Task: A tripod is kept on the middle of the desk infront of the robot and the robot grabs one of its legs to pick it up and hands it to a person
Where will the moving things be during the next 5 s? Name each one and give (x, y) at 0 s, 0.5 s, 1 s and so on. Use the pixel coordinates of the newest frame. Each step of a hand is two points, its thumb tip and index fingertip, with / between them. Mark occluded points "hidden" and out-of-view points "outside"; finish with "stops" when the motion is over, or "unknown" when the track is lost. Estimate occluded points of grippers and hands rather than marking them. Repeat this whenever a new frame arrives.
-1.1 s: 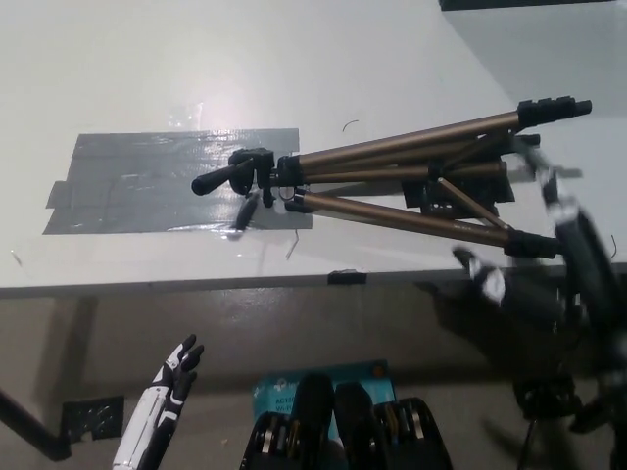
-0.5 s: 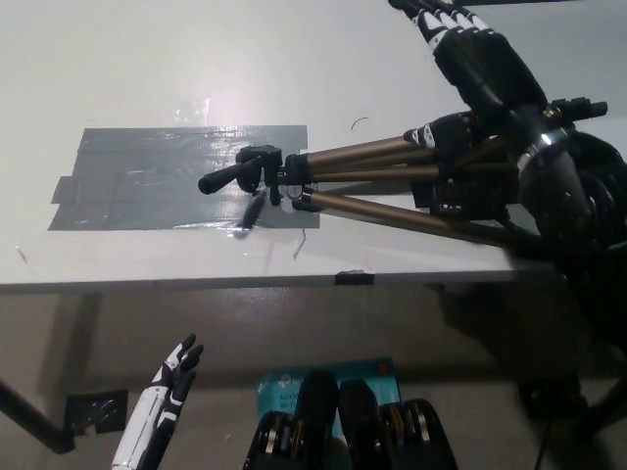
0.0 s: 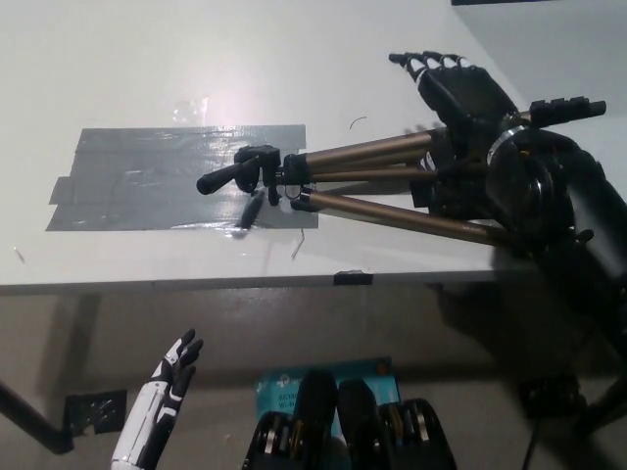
bronze and black tripod: (404, 178) (404, 178) (406, 173) (400, 154) (391, 120) (381, 82) (384, 114) (362, 97) (345, 65) hidden hidden
left robot hand: (193, 368)/(201, 342) (194, 360)/(202, 334) (190, 357)/(197, 331) (190, 356)/(197, 330) (188, 354)/(196, 329) (185, 354)/(196, 332) (188, 354)/(203, 335) (193, 351)/(209, 335) (198, 350)/(213, 336) (195, 348)/(213, 335) (195, 353)/(202, 326)
right robot hand: (421, 164)/(390, 58) (428, 172)/(405, 76) (432, 157)/(410, 72) (426, 136)/(404, 56) (418, 98)/(395, 30) (412, 58)/(392, 1) (412, 94)/(382, 14) (391, 93)/(373, 19) (389, 99)/(383, 9) (416, 169)/(396, 31) (432, 299)/(451, 171)
human hand: outside outside outside outside outside outside (381, 52)/(356, 109) (367, 60)/(345, 65) (359, 23)/(338, 29) outside outside

